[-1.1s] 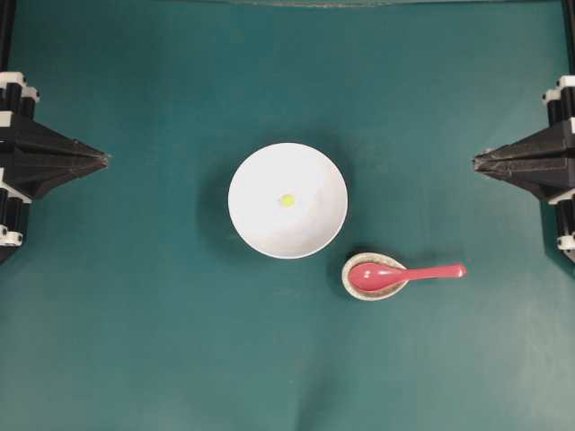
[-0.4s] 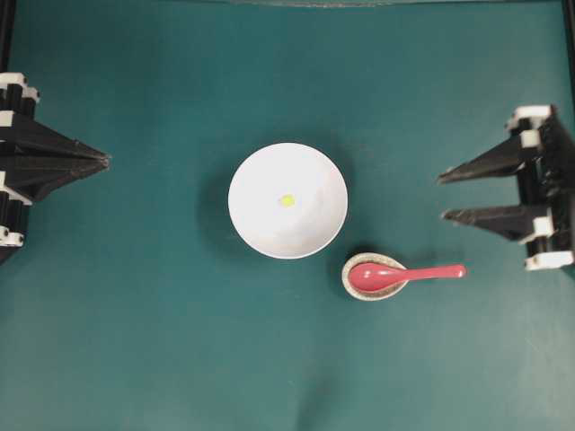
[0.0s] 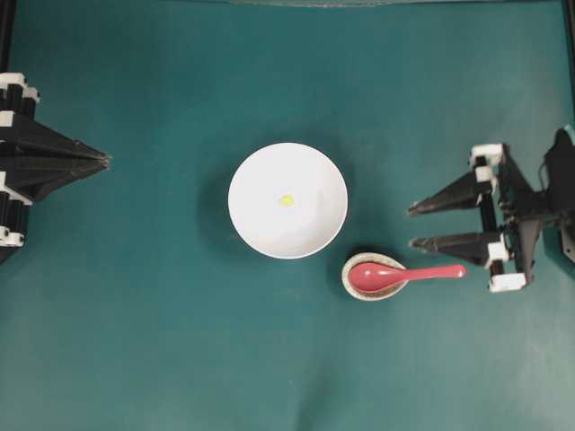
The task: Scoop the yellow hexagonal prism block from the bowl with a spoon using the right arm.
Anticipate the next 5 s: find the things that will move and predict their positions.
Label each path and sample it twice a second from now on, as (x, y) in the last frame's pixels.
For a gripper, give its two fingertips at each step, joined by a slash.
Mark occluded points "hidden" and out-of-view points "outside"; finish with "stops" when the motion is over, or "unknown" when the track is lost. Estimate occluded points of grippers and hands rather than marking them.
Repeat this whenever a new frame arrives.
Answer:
robot's right gripper: (420, 256)/(413, 201) (412, 291)/(408, 241) (418, 290)/(418, 242) (421, 295)/(420, 248) (421, 291)/(421, 253) (421, 288)/(420, 257) (420, 293)/(419, 253) (420, 295)/(420, 251) (419, 295)/(419, 252) (416, 292)/(415, 261) (418, 285)/(415, 251)

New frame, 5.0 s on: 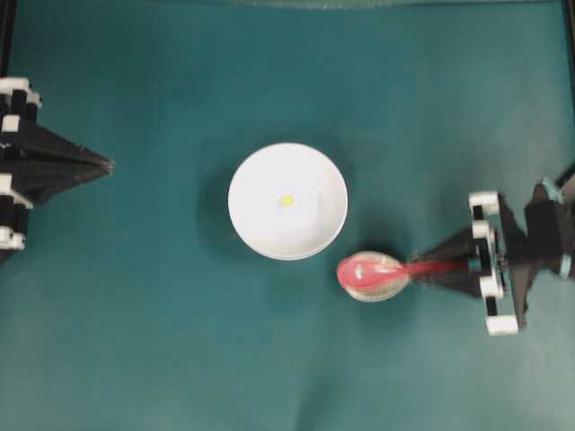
red soup spoon: (391, 270) (369, 242) (347, 214) (329, 192) (325, 197) (312, 194) (298, 187) (291, 182) (294, 168) (296, 154) (304, 143)
yellow hexagonal block: (287, 200) (287, 200) (287, 200) (286, 200) (283, 200) (270, 196) (255, 191) (250, 185) (258, 170) (265, 154) (278, 141)
robot's right gripper: (418, 286)/(415, 252) (384, 225)/(383, 191) (347, 206)/(347, 176) (342, 199)/(347, 170) (335, 204)/(340, 176) (317, 198)/(322, 170) (301, 192)/(306, 164) (294, 190)/(300, 161) (291, 181)/(297, 151) (304, 172)/(310, 139) (345, 158)/(350, 121)

